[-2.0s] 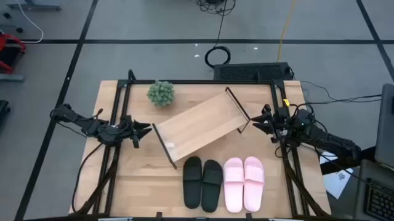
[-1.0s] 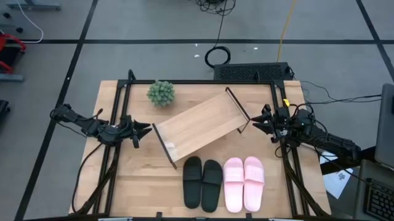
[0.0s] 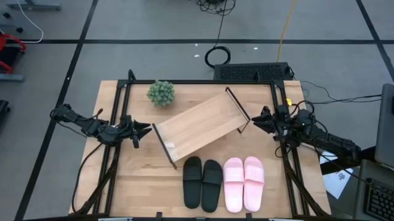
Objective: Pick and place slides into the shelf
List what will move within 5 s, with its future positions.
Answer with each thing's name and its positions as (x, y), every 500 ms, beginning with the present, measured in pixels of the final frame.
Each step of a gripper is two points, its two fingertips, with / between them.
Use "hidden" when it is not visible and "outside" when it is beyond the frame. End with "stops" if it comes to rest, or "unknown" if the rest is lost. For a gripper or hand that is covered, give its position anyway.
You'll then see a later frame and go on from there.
robot's left gripper: (151, 125)/(152, 129) (148, 114)/(149, 117) (108, 79)/(109, 84) (129, 96)/(129, 103) (157, 149)/(156, 159) (173, 198)/(174, 208) outside (194, 203)/(195, 211) (196, 198)/(196, 204) (206, 195)/(207, 200) (210, 191)/(212, 196)
robot's right gripper: (254, 123)/(252, 119) (268, 100)/(266, 97) (304, 86)/(303, 80) (303, 78)/(301, 71) (310, 87)/(307, 80) (303, 90)/(300, 84) (299, 92)/(296, 86) (298, 93)/(295, 87) (297, 94)/(293, 88) (300, 106)/(295, 100) (303, 112)/(298, 106)

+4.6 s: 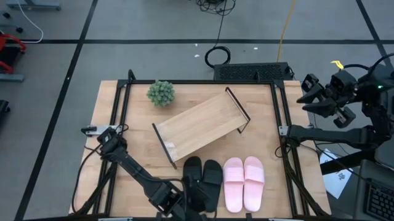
robot's left gripper: (208, 195)/(210, 200) (209, 191)/(212, 195) (203, 182)/(209, 190) (203, 194)/(207, 204) (204, 194)/(208, 203) (204, 190)/(210, 205) (201, 191)/(207, 207) (197, 181)/(204, 195) (194, 175)/(201, 189) (193, 170)/(200, 182) (192, 169)/(198, 180)
robot's right gripper: (301, 107)/(296, 102) (303, 112)/(298, 106) (302, 112)/(297, 107) (298, 116)/(293, 110) (298, 116)/(293, 110) (297, 116)/(293, 110) (295, 115)/(290, 110) stops

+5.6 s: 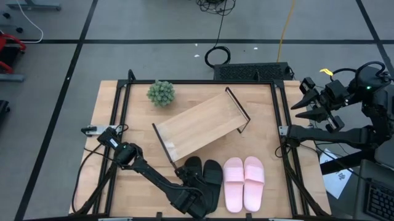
black slide sandal: (192, 182) (192, 182) (192, 182) (192, 182) (192, 182) (192, 182) (192, 184) (191, 188) (193, 195) (207, 180) (197, 140)
robot's left gripper: (192, 171)/(199, 183) (191, 172)/(197, 185) (193, 169)/(199, 181) (194, 168)/(198, 176) (194, 169)/(198, 176) (194, 169)/(198, 176) (196, 175)/(196, 176) (191, 176)/(191, 176) (192, 181)/(192, 181) (204, 164)/(204, 164) (196, 126)/(196, 126)

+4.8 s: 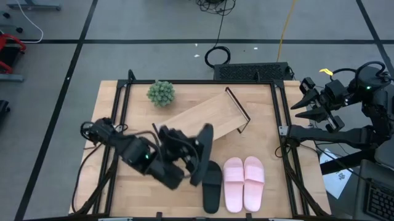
black slide sandal: (201, 153) (191, 119) (172, 100) (175, 91) (183, 121) (186, 133) (185, 130) (183, 130) stops
robot's left gripper: (197, 137)/(197, 137) (186, 103)/(186, 103) (167, 85)/(167, 85) (170, 78)/(170, 78) (178, 108)/(178, 108) (180, 119)/(180, 119) (177, 120)/(177, 120) (179, 118)/(179, 118) (178, 116)/(178, 116) (176, 118)/(176, 118) (175, 122)/(176, 122)
robot's right gripper: (294, 115)/(290, 109) (294, 115)/(290, 109) (287, 102)/(285, 96) (286, 97)/(285, 91) (286, 97)/(285, 91) (285, 98)/(284, 92) (284, 100)/(283, 94) stops

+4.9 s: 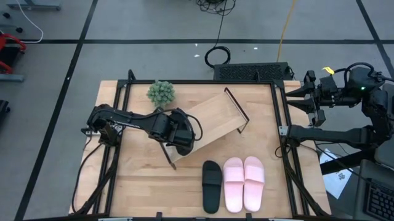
robot's left gripper: (176, 121)/(176, 121) (174, 121)/(177, 124) (172, 120)/(178, 124) (172, 121)/(178, 125) (174, 121)/(180, 125) (176, 122)/(181, 125) (176, 121)/(182, 124) (176, 120)/(182, 123) (176, 120)/(182, 124) (177, 119)/(185, 124) (175, 120)/(187, 128)

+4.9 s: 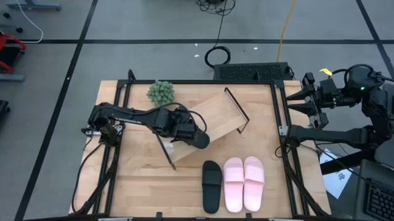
robot's left gripper: (175, 120)/(187, 128) (171, 106)/(183, 115) (153, 110)/(164, 121) (152, 111)/(162, 123) stops
robot's right gripper: (285, 106)/(283, 100) (270, 116)/(267, 110) (213, 137)/(211, 131) (191, 133)/(190, 127) (191, 126)/(190, 120) (190, 127)/(190, 122) (191, 121)/(191, 116) (189, 123)/(189, 118) (185, 123)/(185, 118) (185, 121)/(185, 119) (186, 116)/(186, 116)

